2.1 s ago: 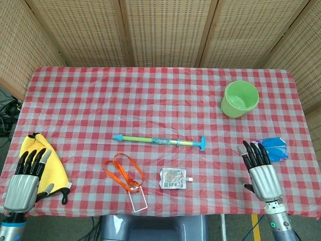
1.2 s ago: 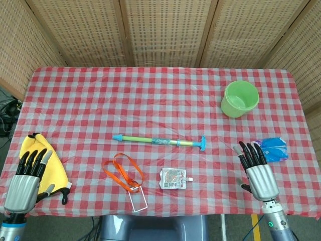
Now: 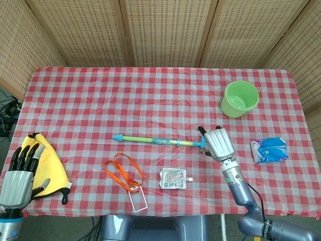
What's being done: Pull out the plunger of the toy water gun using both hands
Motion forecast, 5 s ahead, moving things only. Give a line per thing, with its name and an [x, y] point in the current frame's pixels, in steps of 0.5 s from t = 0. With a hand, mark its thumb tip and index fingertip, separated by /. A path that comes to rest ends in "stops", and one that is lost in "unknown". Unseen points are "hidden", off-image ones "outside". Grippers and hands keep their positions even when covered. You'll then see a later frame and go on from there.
green and blue toy water gun: [160, 142] [160, 142] [160, 142] [160, 142] [160, 142] [159, 142] [157, 142] [155, 140] [153, 136] [151, 134] [149, 135]
left robot hand: [49, 179]/[43, 146] [48, 177]/[42, 142] [48, 176]/[42, 141] [48, 175]/[42, 141] [48, 175]/[42, 141] [48, 175]/[42, 140] [49, 175]/[43, 140] [58, 171]/[56, 136] [71, 164]/[71, 131] [84, 153]/[85, 124] [100, 147]/[102, 122]
right robot hand: [203, 150]/[198, 129] [190, 146]/[186, 132] [188, 147]/[183, 136] [191, 148]/[187, 136] [193, 148]/[189, 137] [194, 146]/[192, 139] [193, 145]/[191, 138] [192, 142]/[190, 134] [189, 138]/[187, 131] [187, 137]/[184, 129] [185, 138]/[183, 130]

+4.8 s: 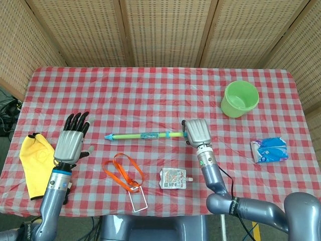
left robot hand: [93, 147]/[93, 119] [110, 147]/[115, 127] [117, 144]/[121, 127] [116, 141]/[117, 128] [117, 139]/[118, 129] [119, 140]/[121, 129] [120, 140]/[122, 131] [120, 140]/[121, 132] [118, 139]/[119, 131] [115, 139]/[116, 131] [110, 140]/[111, 131]

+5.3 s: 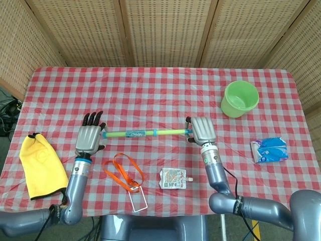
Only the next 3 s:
green and blue toy water gun: [143, 133] [141, 131] [144, 129] [149, 128] [155, 128] [158, 127] [157, 126]
left robot hand: [105, 140]/[106, 131] [96, 139]/[98, 131] [92, 138]/[93, 129] [92, 138]/[94, 129] [96, 138]/[98, 129] [99, 139]/[102, 124] [102, 142]/[106, 112]
right robot hand: [187, 135]/[187, 128] [194, 132]/[193, 124] [204, 129]/[204, 120] [214, 126]/[214, 118] [221, 125]/[222, 117] [227, 126]/[228, 115] [231, 130]/[233, 110]

